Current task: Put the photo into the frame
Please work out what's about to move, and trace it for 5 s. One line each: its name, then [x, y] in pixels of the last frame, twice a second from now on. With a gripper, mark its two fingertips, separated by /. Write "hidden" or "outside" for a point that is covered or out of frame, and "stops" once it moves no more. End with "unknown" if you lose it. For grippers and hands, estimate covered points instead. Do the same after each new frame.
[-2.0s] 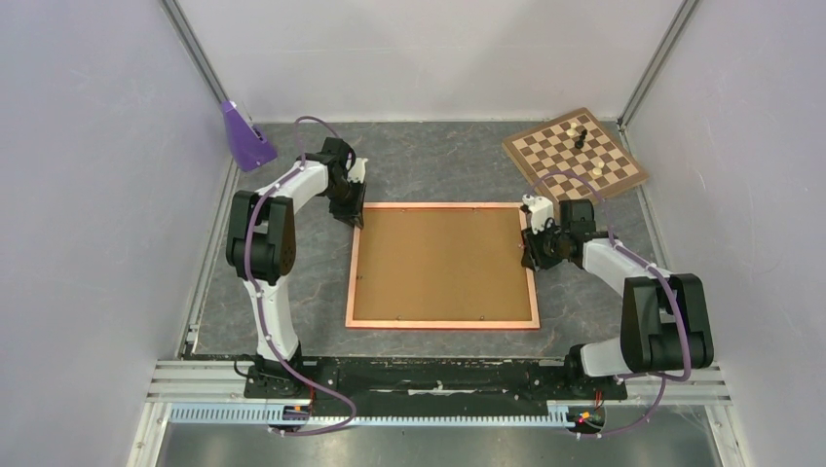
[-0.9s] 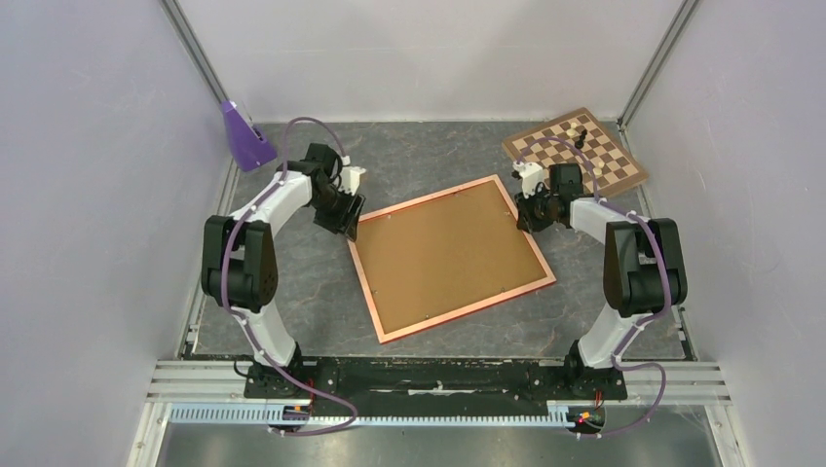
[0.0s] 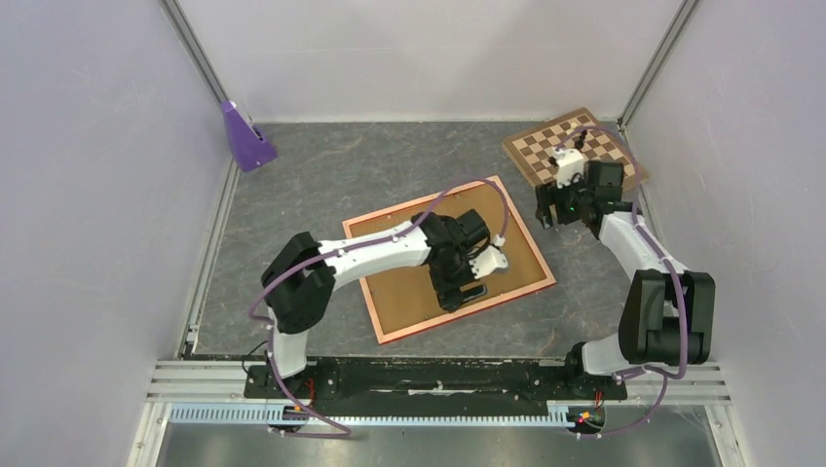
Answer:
red picture frame with photo: [449, 257] [449, 257] [449, 257] [456, 247] [454, 238] [453, 233] [453, 233] [453, 232] stops
robot's left gripper: [444, 284]/[453, 311] [458, 308]/[463, 327] [462, 314]/[462, 315] [464, 297]/[464, 297] [455, 272]/[455, 273] [456, 272]/[456, 272] [458, 273]/[458, 273] [456, 272]/[456, 272] [458, 273]/[458, 273] [461, 271]/[461, 271] [464, 267]/[464, 267]
robot's right gripper: [537, 214]/[563, 204] [558, 235]/[584, 229] [556, 242]/[581, 237] [560, 233]/[586, 228] [555, 223]/[574, 215] [559, 227]/[580, 201] [552, 243]/[566, 211] [550, 265]/[560, 233] [548, 267]/[555, 235] [541, 265]/[546, 233] [535, 265]/[538, 236]

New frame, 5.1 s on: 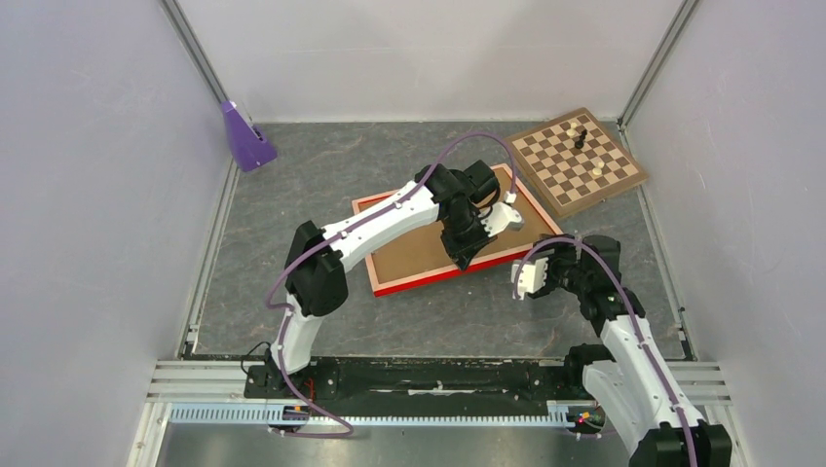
red picture frame with photo: [458, 228] [458, 228] [458, 225] [456, 216] [454, 207] [451, 198] [450, 191] [446, 186] [426, 169] [410, 158] [430, 181]
robot's left gripper: [464, 268]/[464, 268] [464, 268]/[464, 268] [462, 264]/[462, 265] [454, 220]/[465, 245] [433, 203]/[443, 235] [436, 192]/[443, 222] [444, 198]/[444, 207] [437, 193]/[438, 203] [411, 163]/[416, 171] [403, 155]/[410, 161] [421, 169]/[429, 173]
robot's right gripper: [535, 263]/[538, 235] [530, 249]/[531, 233] [527, 246]/[528, 237] [525, 233]/[526, 223] [519, 220]/[522, 209] [514, 214]/[517, 203] [514, 214]/[517, 203] [508, 211]/[523, 177] [523, 166]/[561, 137] [531, 166]/[571, 144] [536, 167]/[576, 147]

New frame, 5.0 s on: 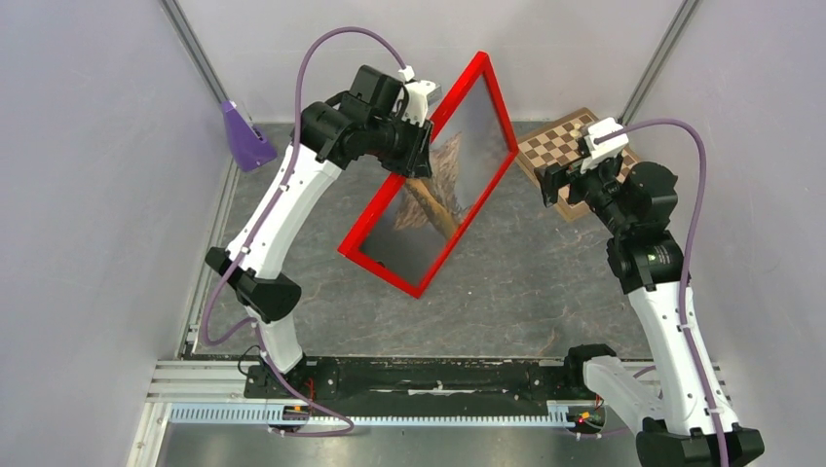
red picture frame with photo: [432, 183] [445, 220] [433, 228] [432, 231] [441, 238] [443, 242] stops
robot's left gripper: [423, 170]/[430, 173] [429, 195]/[436, 194] [403, 206]/[409, 204] [393, 220]/[399, 217] [399, 234]/[404, 230] [401, 241]/[406, 236] [396, 241]/[409, 230] [381, 238]/[401, 226] [360, 241]/[385, 232] [335, 213]/[364, 207] [307, 205]/[341, 204]
robot's right gripper: [536, 167]/[577, 147] [541, 173]/[581, 155] [538, 184]/[576, 166] [524, 209]/[557, 192] [508, 246]/[535, 228] [506, 251]/[531, 235] [506, 251]/[532, 236] [507, 251]/[533, 236] [509, 251]/[536, 235] [527, 240]/[559, 227] [556, 225]/[596, 217]

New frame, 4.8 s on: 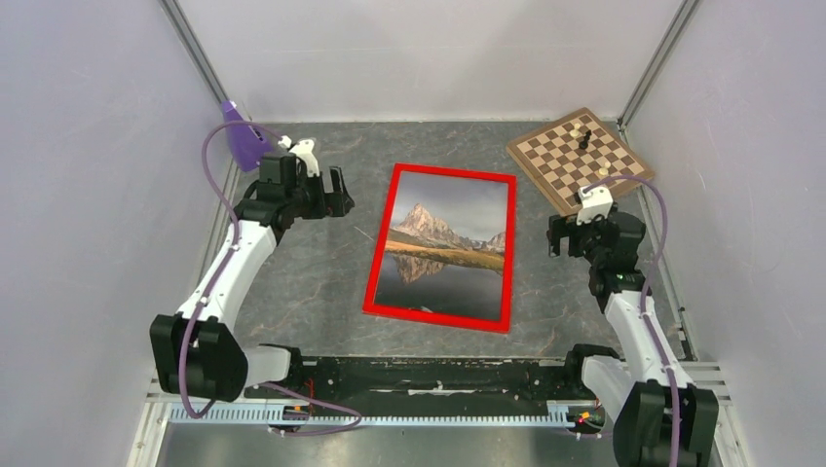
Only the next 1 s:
robot's left gripper: [319, 205]/[351, 203] [287, 188]/[324, 190] [291, 202]/[328, 206]
robot's right gripper: [547, 231]/[584, 222] [567, 222]/[609, 215] [571, 226]/[615, 219]

